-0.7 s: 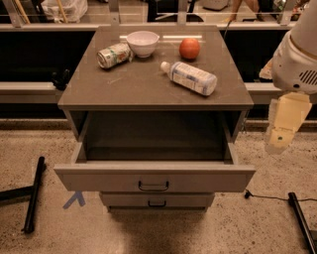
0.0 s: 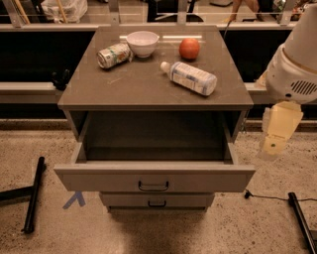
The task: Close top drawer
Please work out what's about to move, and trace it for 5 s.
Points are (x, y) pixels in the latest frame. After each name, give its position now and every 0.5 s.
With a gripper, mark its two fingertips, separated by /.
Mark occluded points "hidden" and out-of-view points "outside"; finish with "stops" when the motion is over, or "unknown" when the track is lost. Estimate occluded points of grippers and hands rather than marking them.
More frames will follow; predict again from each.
robot gripper with tan fingers: (267, 158)/(262, 146) (256, 164)/(250, 151) (244, 170)/(238, 156) (236, 174)/(231, 160) (229, 178)/(225, 164) (224, 183)/(221, 171) (226, 190)/(222, 179) (228, 197)/(224, 186) (227, 208)/(224, 196) (227, 214)/(224, 203) (229, 211)/(226, 200)

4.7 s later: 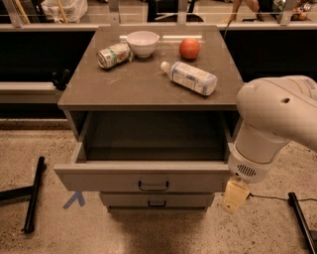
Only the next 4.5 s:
gray drawer with black handle: (155, 150) (155, 150) (155, 150) (155, 150) (155, 149) (155, 147) (155, 143) (155, 141) (155, 137) (155, 133)
robot gripper with tan fingers: (228, 212)/(225, 201) (229, 210)/(226, 199) (230, 207)/(227, 197) (229, 203)/(226, 194) (225, 196)/(222, 188) (219, 189)/(217, 182) (213, 183)/(211, 176) (208, 176)/(205, 170) (205, 170)/(203, 164) (201, 162)/(199, 156)

